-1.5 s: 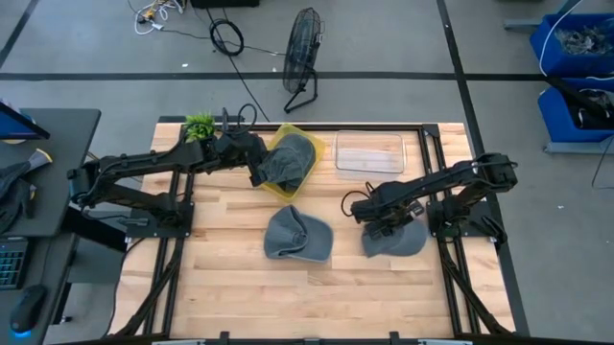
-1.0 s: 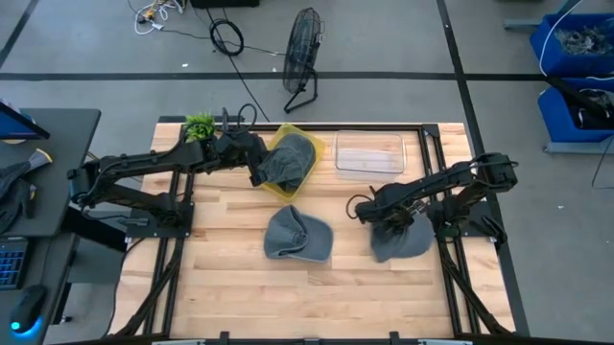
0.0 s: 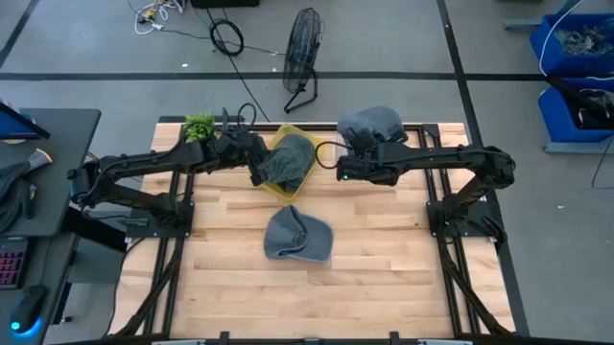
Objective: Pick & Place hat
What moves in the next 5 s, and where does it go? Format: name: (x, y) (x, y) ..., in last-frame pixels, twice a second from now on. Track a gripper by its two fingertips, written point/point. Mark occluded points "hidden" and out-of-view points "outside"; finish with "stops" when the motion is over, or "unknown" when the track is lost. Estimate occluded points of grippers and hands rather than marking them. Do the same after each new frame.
gray baseball cap: (372, 131) (370, 144) (367, 156) (365, 161) stops
gray baseball cap: (297, 236) (297, 236) (297, 236) (297, 236) (297, 236) (297, 236) (297, 236) (297, 236) (297, 236) (299, 235) (306, 226)
robot's left gripper: (270, 152)/(270, 152) (270, 152)/(270, 152) (270, 152)/(270, 152) (270, 152)/(270, 152) (276, 166)/(276, 166) (280, 191)/(280, 191) (280, 192)/(279, 197) (278, 218)/(276, 227) (271, 253)/(270, 262) (280, 252)/(280, 258) (298, 248)/(298, 249)
robot's right gripper: (373, 133)/(373, 133) (372, 147)/(372, 147) (367, 165)/(368, 164) (363, 169)/(369, 162) (347, 171)/(352, 164) (322, 209)/(324, 201) (325, 210)/(327, 202) (325, 215)/(326, 207) (324, 225)/(324, 217) (322, 225)/(322, 218) (330, 228)/(329, 219)

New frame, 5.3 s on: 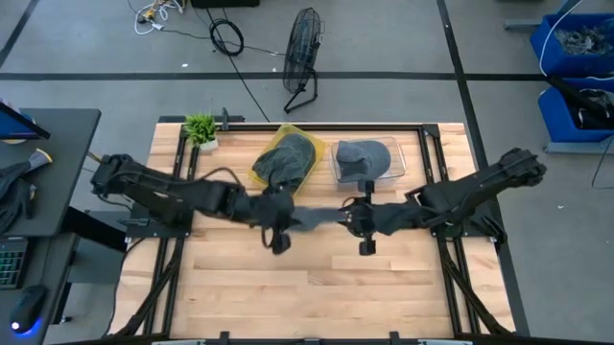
gray baseball cap: (312, 218) (319, 197) (311, 194) (317, 191) (330, 183) (350, 168) (371, 153) (370, 156) (369, 159) (366, 166) (366, 169)
robot's left gripper: (300, 223)/(301, 224) (315, 195)/(315, 196) (315, 195)/(315, 196) (311, 187)/(311, 188) (307, 171)/(310, 183) (306, 171)/(309, 184) stops
robot's right gripper: (337, 221)/(337, 211) (327, 204)/(330, 195) (318, 187)/(322, 179) (324, 189)/(324, 189) (351, 161)/(351, 160) (380, 140)/(380, 140) (375, 148)/(375, 148) (377, 145)/(377, 145) (384, 154)/(385, 154) (372, 166)/(372, 166) (372, 169)/(374, 168)

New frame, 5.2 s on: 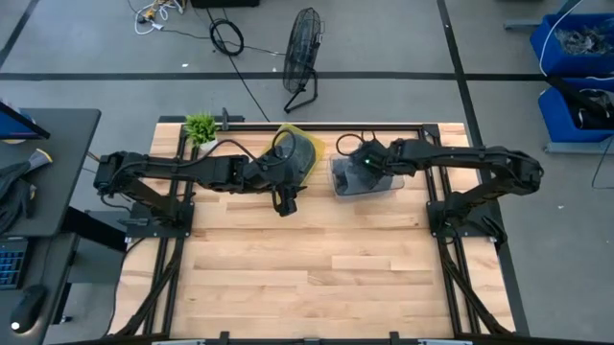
robot's left gripper: (302, 173)/(305, 186) (290, 168)/(294, 181) (237, 155)/(244, 167) (235, 177)/(240, 188) (227, 175)/(231, 188) (231, 183)/(234, 196) (234, 187)/(237, 199) stops
robot's right gripper: (373, 166)/(377, 162) (380, 158)/(385, 151) (393, 169)/(394, 162) (402, 186)/(402, 179) (396, 190)/(396, 183) (387, 205)/(386, 199) (383, 201)/(383, 195) stops

